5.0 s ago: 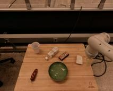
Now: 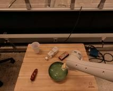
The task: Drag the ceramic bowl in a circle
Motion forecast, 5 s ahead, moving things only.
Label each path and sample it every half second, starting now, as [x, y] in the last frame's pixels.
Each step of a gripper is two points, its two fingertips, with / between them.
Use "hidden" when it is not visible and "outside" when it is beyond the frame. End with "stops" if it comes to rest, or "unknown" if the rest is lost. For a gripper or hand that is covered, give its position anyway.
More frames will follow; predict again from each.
robot's right gripper: [75, 71]/[62, 68] [75, 71]/[62, 69] [74, 71]/[62, 69] [74, 71]/[61, 69] [74, 71]/[61, 69] [73, 70]/[61, 69] stops

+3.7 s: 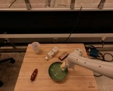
robot's right gripper: [73, 70]/[61, 68] [73, 69]/[61, 68] [73, 69]/[61, 67] [74, 71]/[62, 70] [72, 73]/[65, 72] [69, 73]/[68, 73] [69, 69]/[69, 69] [69, 66]/[68, 66] [69, 66]/[68, 66] [68, 66]/[67, 66] [68, 66]/[67, 66]

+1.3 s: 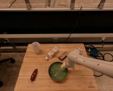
green ceramic bowl: [58, 71] [58, 71] [58, 71] [58, 71] [58, 70] [58, 70] [58, 70] [58, 69] stops
robot's right gripper: [73, 70]/[61, 68] [73, 72]/[63, 72] [70, 73]/[67, 72] [69, 71]/[69, 71] [70, 68]/[70, 68] [69, 66]/[68, 66] [68, 66]/[67, 66] [68, 66]/[67, 66] [67, 67]/[67, 67] [68, 67]/[67, 67] [67, 69]/[67, 69]

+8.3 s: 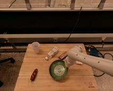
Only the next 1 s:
green ceramic bowl: [59, 70] [58, 69] [55, 68]
robot's right gripper: [67, 67]/[67, 68] [66, 65]/[66, 65] [63, 64]/[62, 64]

